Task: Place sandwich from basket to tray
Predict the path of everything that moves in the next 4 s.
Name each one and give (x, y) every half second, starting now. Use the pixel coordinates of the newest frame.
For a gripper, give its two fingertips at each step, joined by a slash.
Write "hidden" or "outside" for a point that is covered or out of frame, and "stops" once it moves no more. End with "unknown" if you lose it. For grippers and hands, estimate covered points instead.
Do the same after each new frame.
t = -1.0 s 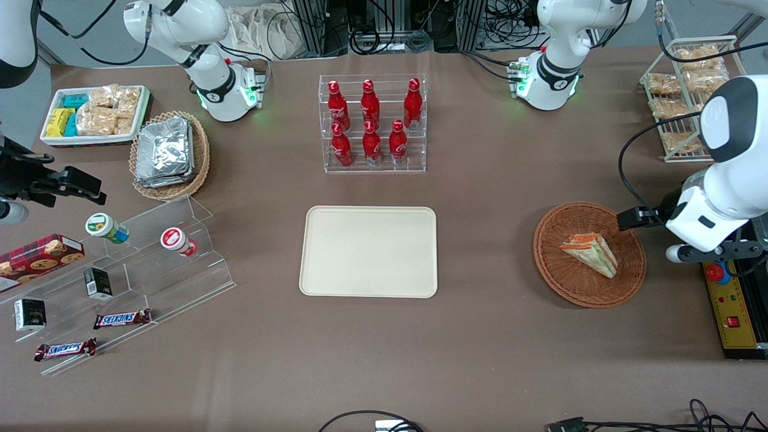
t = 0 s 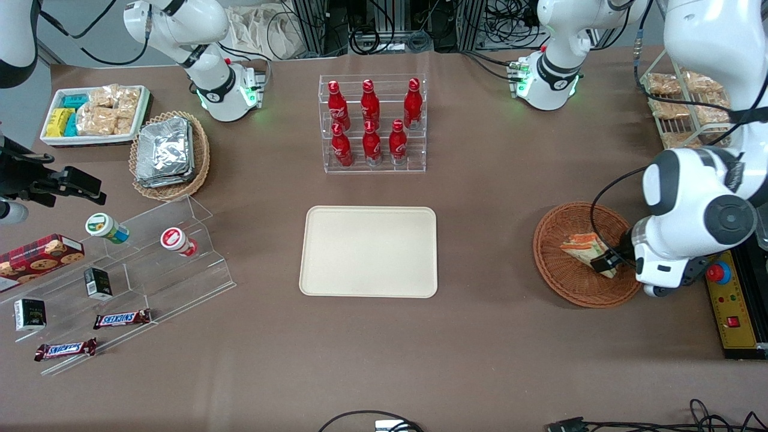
wrapped triangular sandwich: (590, 253) (590, 253) (590, 254) (600, 251) (590, 236) (563, 222) hidden hidden (408, 256)
right gripper: (595, 265)/(611, 244) (590, 265)/(605, 244) (587, 264)/(600, 245) (601, 257)/(610, 245) (587, 243)/(598, 230) (507, 237)/(519, 229) (405, 253)/(419, 253) (399, 253)/(415, 253) (398, 253)/(424, 253)

